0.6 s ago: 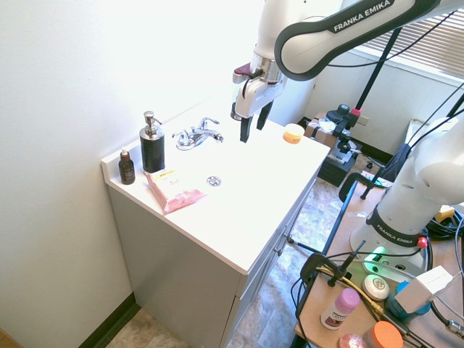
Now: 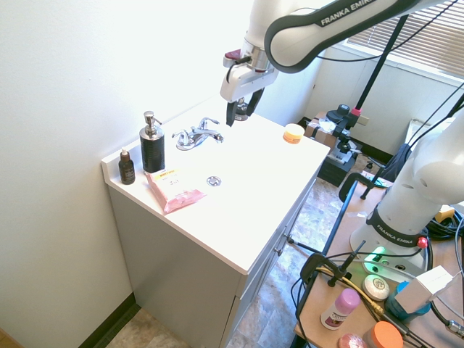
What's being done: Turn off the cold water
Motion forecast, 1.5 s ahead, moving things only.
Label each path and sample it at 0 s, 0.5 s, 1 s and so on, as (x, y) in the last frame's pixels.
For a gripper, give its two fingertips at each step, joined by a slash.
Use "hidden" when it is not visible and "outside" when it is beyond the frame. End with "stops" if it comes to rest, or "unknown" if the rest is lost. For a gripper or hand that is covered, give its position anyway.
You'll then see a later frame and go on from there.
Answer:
robot gripper: (229, 125)/(248, 115) (211, 119)/(232, 109) (215, 133)/(234, 123) (216, 125)/(235, 115)

